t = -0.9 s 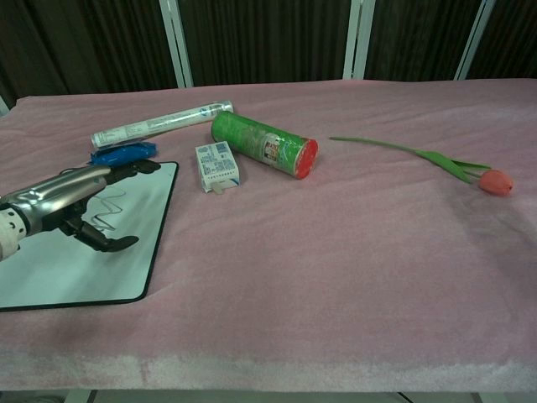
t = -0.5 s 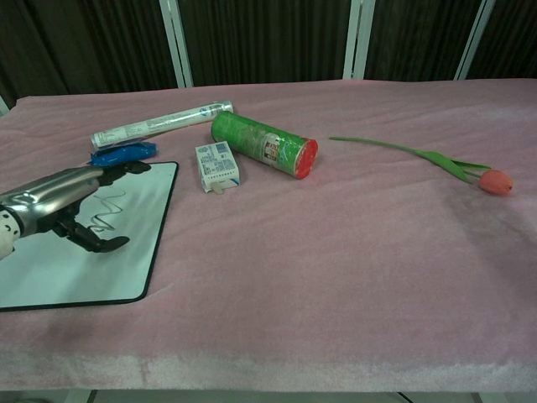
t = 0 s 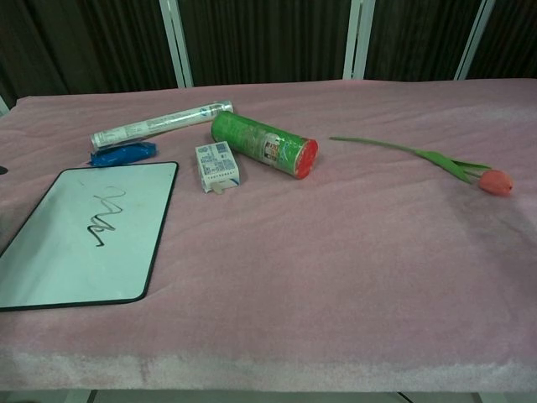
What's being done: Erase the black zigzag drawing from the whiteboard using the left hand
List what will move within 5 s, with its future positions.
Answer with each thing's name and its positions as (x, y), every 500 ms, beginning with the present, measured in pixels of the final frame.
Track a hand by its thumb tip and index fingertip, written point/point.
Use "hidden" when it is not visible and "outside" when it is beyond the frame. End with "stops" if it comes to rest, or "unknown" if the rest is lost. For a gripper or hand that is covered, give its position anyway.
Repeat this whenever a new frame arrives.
black whiteboard eraser: hidden hidden hidden hidden (23, 191) (64, 216) (85, 231) (72, 222) (65, 212) (82, 214) (93, 216)
left robot hand: (0, 239)/(8, 170) outside outside outside (10, 218)/(25, 171) (58, 240)/(73, 196) (84, 252)/(98, 210) (73, 241)/(83, 201) (68, 228)/(76, 191) (85, 231)/(92, 192) (95, 233)/(104, 195)

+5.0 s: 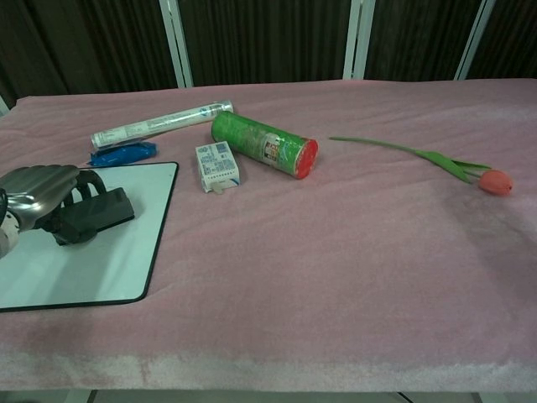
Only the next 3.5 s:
black whiteboard eraser: (93, 216) (87, 198) (88, 186) (108, 187) (94, 212) (8, 180) (2, 202) (3, 209)
left robot hand: (95, 233)/(104, 195) (92, 213)/(96, 178) (94, 199)/(96, 166) (112, 202)/(116, 168) (96, 228)/(107, 191) (0, 205)/(8, 160) outside outside

